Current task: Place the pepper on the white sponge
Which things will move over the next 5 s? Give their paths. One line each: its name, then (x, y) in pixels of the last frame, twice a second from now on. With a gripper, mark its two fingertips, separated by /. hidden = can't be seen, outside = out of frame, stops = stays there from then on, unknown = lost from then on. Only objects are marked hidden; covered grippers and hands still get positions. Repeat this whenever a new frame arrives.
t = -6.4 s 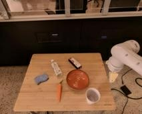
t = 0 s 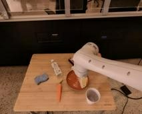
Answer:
robot's right gripper: (82, 87)/(72, 71) (82, 87)/(72, 71) (82, 87)/(72, 71) (82, 87)/(72, 71) (82, 87)/(72, 71) (82, 87)/(72, 71) (82, 87)/(72, 71) (81, 87)/(72, 71) (72, 88)/(64, 72) (67, 89)/(60, 73) (62, 90)/(57, 74)

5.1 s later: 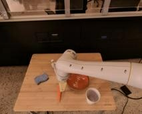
robot's right gripper: (61, 91)/(56, 75) (57, 92)/(54, 75) (53, 93)/(51, 77) (53, 94)/(52, 78) (52, 94)/(52, 79) (52, 95)/(52, 79) (51, 95)/(52, 79) (51, 95)/(52, 79) (50, 94)/(52, 79) (50, 94)/(52, 79) (54, 93)/(50, 78)

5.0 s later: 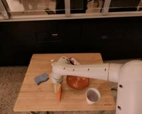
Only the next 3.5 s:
orange carrot-shaped pepper: (59, 92) (59, 92) (59, 92) (59, 92) (59, 91) (58, 91) (57, 91) (56, 91)
robot's right gripper: (54, 93)/(50, 78) (58, 91)/(46, 80) (58, 91)/(46, 81) (57, 91)/(45, 81) (58, 91)/(45, 83) (59, 88)/(45, 84) (58, 89)/(44, 86) (55, 89)/(46, 88)

